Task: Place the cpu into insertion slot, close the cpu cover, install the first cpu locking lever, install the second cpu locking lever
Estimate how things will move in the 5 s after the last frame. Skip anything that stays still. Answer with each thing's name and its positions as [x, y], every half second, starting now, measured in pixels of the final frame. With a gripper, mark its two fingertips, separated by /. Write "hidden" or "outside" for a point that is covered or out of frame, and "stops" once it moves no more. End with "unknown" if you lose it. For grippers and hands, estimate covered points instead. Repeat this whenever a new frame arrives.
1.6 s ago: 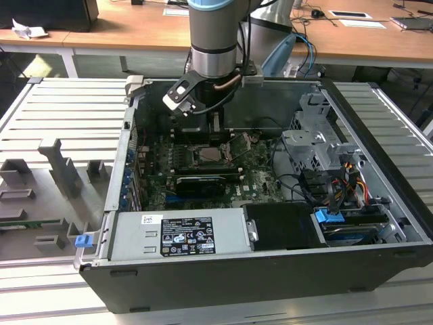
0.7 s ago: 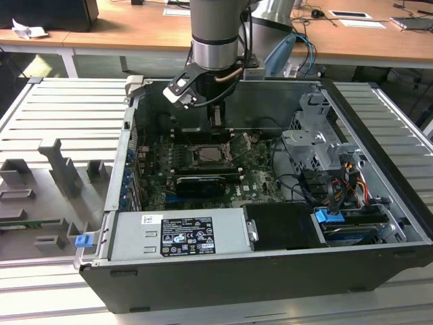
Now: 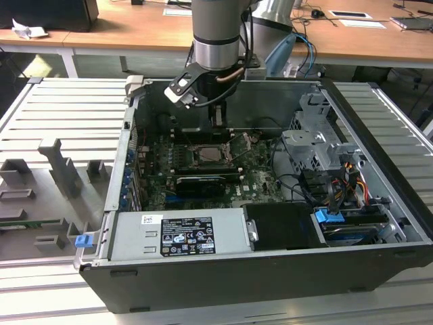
gripper: [217, 143]/[217, 142] [217, 142]/[217, 142] [219, 141]/[219, 141] [220, 140]/[220, 140] [222, 139]/[222, 139] [225, 139]/[225, 139] [225, 139]/[225, 139] [226, 139]/[226, 139] [228, 139]/[228, 139] stops

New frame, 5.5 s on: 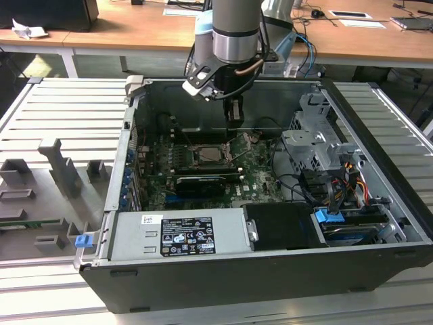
gripper: [231, 139]/[231, 139] [232, 139]/[232, 139] [233, 139]/[233, 138] [235, 139]/[235, 138] [236, 139]/[236, 138] [237, 139]/[237, 138] [238, 139]/[238, 138] [239, 138]/[239, 138] stops

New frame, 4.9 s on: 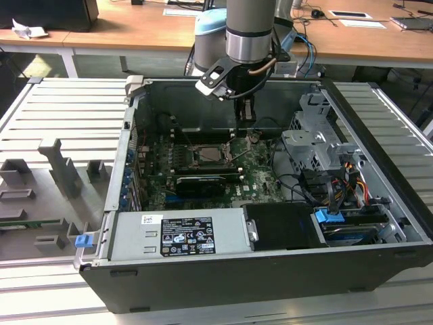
gripper: [241, 138]/[241, 138] [242, 138]/[242, 138] [245, 138]/[245, 138] [251, 138]/[251, 138] [253, 138]/[253, 138] [254, 138]/[254, 138] [258, 140]/[258, 139] [257, 142]/[257, 142] [253, 142]/[253, 142] [250, 142]/[250, 142] [248, 142]/[248, 142]

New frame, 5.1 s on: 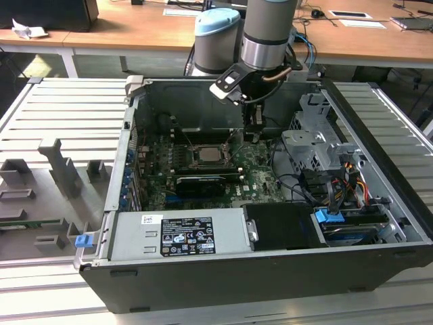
metal CPU socket cover: [233, 146] [230, 145] [227, 146] [221, 149] [216, 152] [212, 154] stops
gripper: [247, 142]/[247, 142] [241, 142]/[241, 142] [236, 143]/[236, 142] [230, 144]/[230, 144] [221, 148]/[221, 148] [217, 149]/[217, 149] [214, 149]/[213, 149] [210, 149]/[210, 149] [208, 148]/[208, 148] [209, 143]/[209, 143] [209, 139]/[209, 139]

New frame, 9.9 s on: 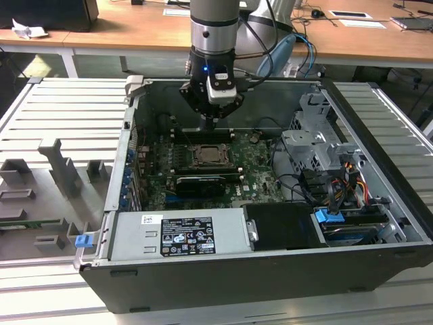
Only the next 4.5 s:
gripper: [210, 132]/[210, 132] [209, 132]/[209, 132] [209, 132]/[209, 132] [209, 131]/[209, 131] [209, 131]/[209, 131] [209, 131]/[209, 131] [203, 132]/[203, 132] [196, 134]/[196, 134] [191, 136]/[191, 136] [178, 137]/[178, 137]

